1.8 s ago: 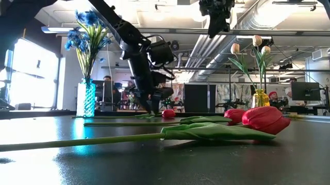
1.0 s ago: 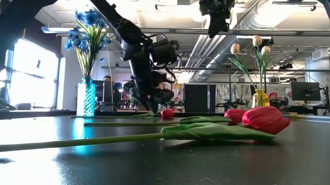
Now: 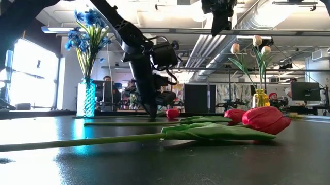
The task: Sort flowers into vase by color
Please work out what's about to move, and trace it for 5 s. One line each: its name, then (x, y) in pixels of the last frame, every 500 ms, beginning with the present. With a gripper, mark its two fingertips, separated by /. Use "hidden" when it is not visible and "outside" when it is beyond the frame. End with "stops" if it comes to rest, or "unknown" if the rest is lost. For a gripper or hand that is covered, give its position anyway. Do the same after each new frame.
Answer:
red tulip: (134, 116) (150, 111) (157, 114) (157, 117) (157, 117) (157, 117) (163, 111) (170, 104) (177, 97) (180, 31) (193, 20)
left gripper: (152, 117)/(154, 118) (169, 103)/(171, 104) (173, 99)/(179, 101) (169, 104)/(177, 105) (166, 110)/(173, 111) (164, 116)/(168, 117) (169, 110)/(173, 111) (177, 101)/(180, 102) (185, 92)/(188, 93) (184, 30)/(187, 30) outside
right gripper: (212, 32)/(213, 36) (218, 22)/(220, 27) (219, 15)/(221, 22) (222, 17)/(223, 26) (228, 25)/(228, 34) (233, 32)/(234, 43) (234, 34)/(234, 45) (232, 35)/(233, 46) (231, 36)/(233, 47) (227, 15)/(228, 19) outside

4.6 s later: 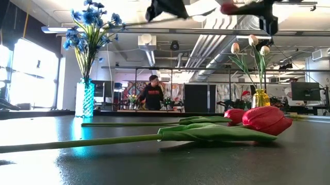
red tulip: (180, 18) (196, 21) (213, 23) (221, 26) (199, 25) (177, 24) (153, 20) (125, 13) (96, 10) (41, 25) hidden

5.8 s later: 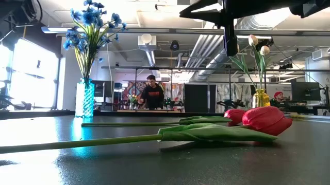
right gripper: (179, 13)/(179, 16) (180, 11)/(180, 17) (180, 9)/(181, 17) outside (133, 0)/(134, 0) (117, 0)/(117, 2) (118, 1)/(119, 4) (120, 3)/(120, 6) (120, 4)/(121, 8) stops

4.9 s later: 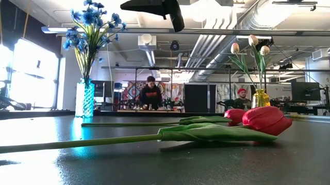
red tulip: (174, 122) (174, 122) (174, 122) (174, 122) (174, 122) (174, 122) (173, 122) (164, 116) (154, 108) hidden (77, 19)
right gripper: (120, 6)/(121, 9) (122, 11)/(122, 14) (123, 16)/(124, 19) (130, 32)/(143, 46) (158, 72)/(178, 87) (179, 104)/(199, 111) (186, 120)/(205, 123) (180, 110)/(190, 112) (172, 96)/(176, 97) outside outside

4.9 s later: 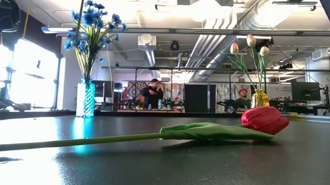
red tulip: (79, 20) (69, 15) (63, 11) (46, 7) hidden hidden hidden hidden hidden hidden hidden

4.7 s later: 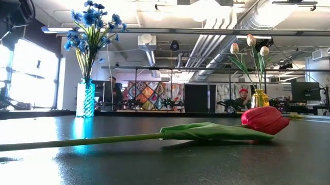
red tulip: (164, 133) (164, 133) (164, 133) (164, 133) (164, 133) (164, 133) (166, 134) (170, 134) (170, 134) (170, 135) (160, 142)
right gripper: outside outside outside (118, 26)/(133, 46) (155, 66)/(165, 74) (176, 109)/(183, 110) (175, 119)/(183, 122) (175, 93)/(195, 98) (189, 111)/(229, 118) (177, 132)/(214, 136) (170, 136)/(190, 141)

